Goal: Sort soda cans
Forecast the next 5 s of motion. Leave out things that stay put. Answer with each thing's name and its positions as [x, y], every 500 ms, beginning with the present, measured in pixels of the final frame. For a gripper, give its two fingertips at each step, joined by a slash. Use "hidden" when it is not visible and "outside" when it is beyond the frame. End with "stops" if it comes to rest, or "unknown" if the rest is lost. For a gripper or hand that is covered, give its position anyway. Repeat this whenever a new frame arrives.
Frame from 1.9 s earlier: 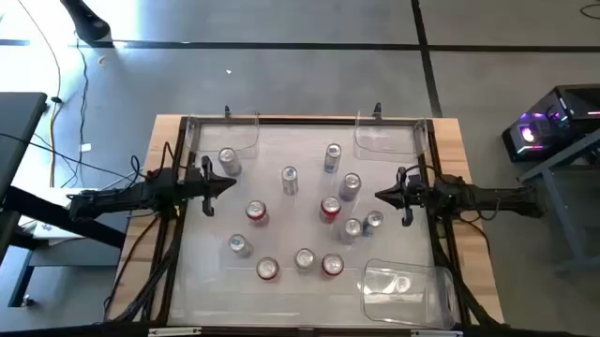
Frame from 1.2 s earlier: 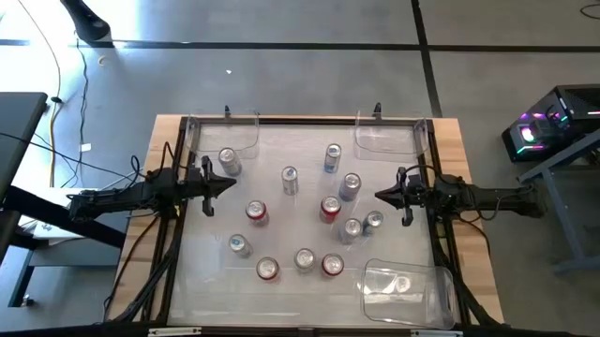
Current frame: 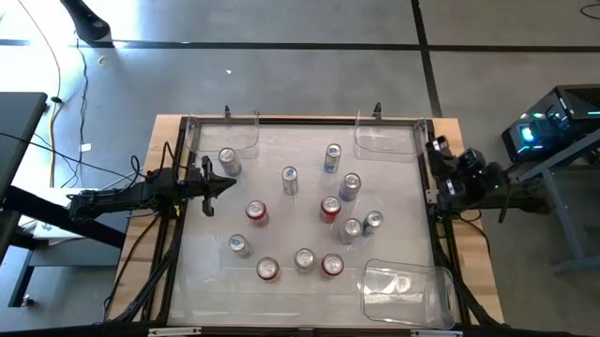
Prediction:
slim blue and silver can: [372, 224] [372, 224] [372, 224] [372, 224] [372, 228] [371, 231] [370, 232] [371, 228] [388, 265] [387, 275] [378, 268]
robot's right gripper: [426, 149]/[426, 149] [384, 154]/[386, 148] [378, 211]/[378, 191] [375, 224]/[373, 204] [370, 224]/[369, 203] [374, 238]/[373, 217] [374, 241]/[375, 222] [375, 232]/[376, 217] [398, 271]/[398, 255] [382, 282]/[382, 267] [374, 278]/[374, 262]

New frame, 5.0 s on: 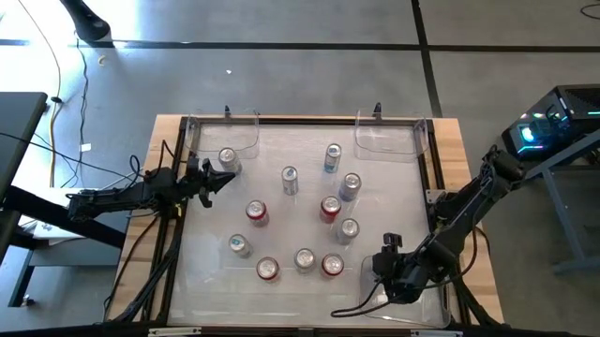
slim blue and silver can: [379, 269] [367, 265] stops
slim blue and silver can: [332, 158] [332, 158] [332, 158] [332, 158] [332, 158] [332, 158] [332, 158] [332, 158] [334, 155] [347, 166] [369, 211]
robot's right gripper: [375, 278]/[374, 263] [371, 276]/[372, 255] [378, 276]/[380, 255] [369, 257]/[370, 233] [336, 180]/[341, 160] [328, 150]/[332, 133] [326, 157]/[330, 141] [327, 159]/[331, 143] [327, 158]/[331, 144] [336, 152]/[339, 139] [388, 226]/[384, 210]

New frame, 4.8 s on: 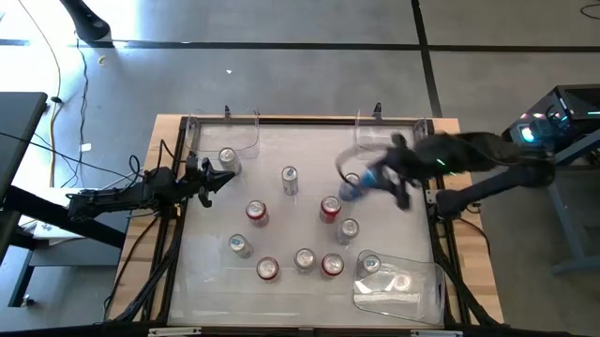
slim blue and silver can: [364, 183] [378, 252] [377, 287] [365, 292] stops
robot's right gripper: [369, 188]/[369, 172] [391, 268]/[389, 252] [372, 291]/[372, 274] [361, 300]/[361, 283] [354, 297]/[356, 277] [354, 296]/[358, 274] [328, 261]/[329, 239] [288, 193]/[290, 175] [282, 180]/[285, 165] [285, 182]/[288, 168] [288, 180]/[290, 165]

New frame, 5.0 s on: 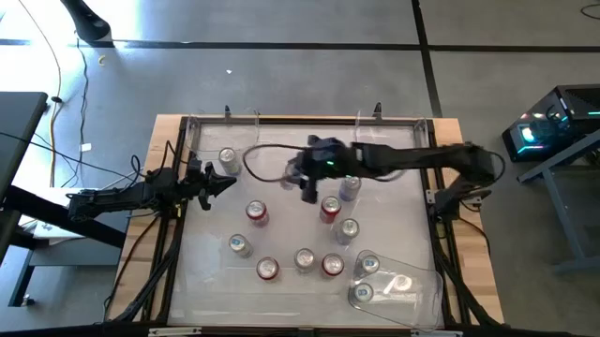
slim blue and silver can: [292, 174] [367, 234] [395, 261] [393, 266] [391, 271] [389, 272] [386, 272] [385, 273] hidden [385, 273] [385, 273]
robot's left gripper: [236, 180]/[236, 180] [236, 181]/[236, 181] [236, 183]/[236, 183] [236, 184]/[236, 184] [236, 184]/[236, 184] [236, 184]/[236, 184] [236, 184]/[236, 184] [234, 178]/[234, 178] [215, 174]/[213, 183] [261, 191]/[259, 208] [225, 229]/[225, 244]
robot's right gripper: [288, 180]/[290, 165] [382, 238]/[377, 220] [392, 277]/[394, 259] [386, 283]/[393, 268] [385, 272]/[392, 260] [380, 273]/[387, 259] [381, 271]/[391, 251] [350, 257]/[357, 234] [349, 246]/[354, 221] [353, 245]/[360, 222] [353, 243]/[361, 220]

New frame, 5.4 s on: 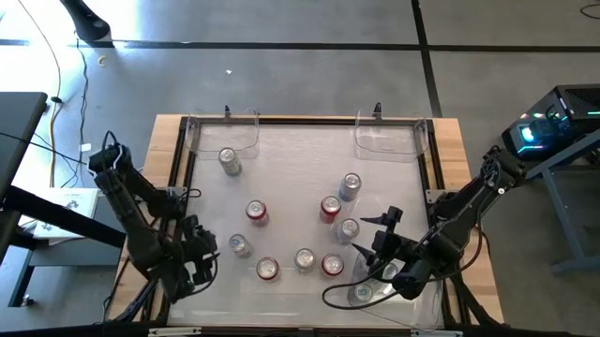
slim blue and silver can: [240, 246] [243, 246] [247, 245] [256, 237] [280, 225] [295, 222] [296, 222] [296, 222] [304, 217] [335, 242] [379, 287]
robot's left gripper: [215, 236]/[220, 252] [232, 238]/[236, 256] [250, 237]/[254, 255] [264, 229]/[266, 243] [291, 216]/[291, 231] [303, 216]/[303, 231] [299, 215]/[299, 236] [281, 201]/[283, 223] [269, 196]/[277, 218] [265, 203]/[274, 226] [265, 203]/[274, 225]
robot's right gripper: [352, 242]/[360, 219] [350, 243]/[358, 219] [345, 242]/[354, 219] [313, 254]/[313, 229] [299, 240]/[300, 214] [300, 239]/[302, 215] [294, 229]/[297, 208] [292, 230]/[294, 209] [291, 222]/[294, 208] [358, 255]/[356, 237] [390, 297]/[389, 279]

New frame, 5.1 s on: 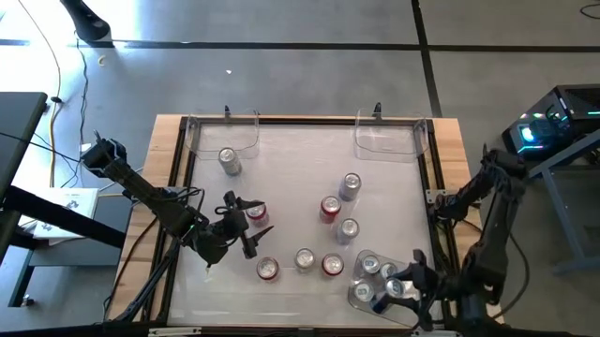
robot's right gripper: [388, 298]/[388, 281] [379, 297]/[381, 281] [377, 299]/[379, 283] [375, 301]/[377, 282] [376, 303]/[377, 282] [375, 302]/[377, 282] [375, 301]/[377, 281] [373, 301]/[375, 279] [373, 309]/[373, 285] [359, 287]/[365, 263] [342, 242]/[346, 222]

